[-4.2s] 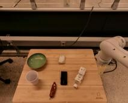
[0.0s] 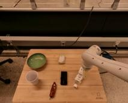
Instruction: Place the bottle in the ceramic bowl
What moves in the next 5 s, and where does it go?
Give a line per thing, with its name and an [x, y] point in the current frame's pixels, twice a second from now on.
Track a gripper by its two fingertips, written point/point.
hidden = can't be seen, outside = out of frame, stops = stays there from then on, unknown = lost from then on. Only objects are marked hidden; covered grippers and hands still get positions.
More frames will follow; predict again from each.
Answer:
robot's right gripper: [84, 78]/[81, 65] [82, 78]/[80, 65] [81, 79]/[79, 66] [81, 80]/[76, 67] [81, 80]/[75, 68] [83, 81]/[75, 69] [83, 82]/[74, 71] [82, 82]/[75, 74] [81, 81]/[76, 75] [80, 80]/[77, 76] [80, 79]/[77, 76]

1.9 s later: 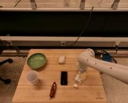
robot's right gripper: [81, 80]/[75, 68] [83, 80]/[75, 69] [83, 81]/[74, 71] [82, 82]/[74, 73] [81, 80]/[76, 75] [80, 80]/[76, 76] [80, 79]/[77, 76] [80, 80]/[78, 77] [81, 80]/[78, 77] stops

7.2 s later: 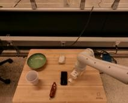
clear plastic bottle with white cap: [76, 73] [70, 68] [65, 65] [59, 62] [54, 60] [51, 59] [49, 58] [46, 58] [45, 58] [43, 57] [41, 57]
robot's right gripper: [77, 75]/[74, 73] [72, 71]/[69, 69] [65, 68]/[61, 66] [59, 64]/[56, 63] [56, 62]/[53, 61] [53, 60]/[50, 59] [50, 59]/[47, 58] [49, 59]/[45, 58] [47, 60]/[43, 58] [46, 59]/[42, 58] [43, 58]/[39, 57]

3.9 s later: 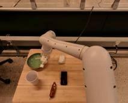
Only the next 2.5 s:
clear plastic bottle with white cap: [45, 58] [43, 58] [41, 57] [39, 57] [38, 58] [38, 59]
robot's right gripper: [47, 59]/[44, 58] [46, 59]/[42, 58] [43, 58]/[40, 57] [43, 60]/[35, 58] [44, 60]/[32, 57] [44, 60]/[32, 57]

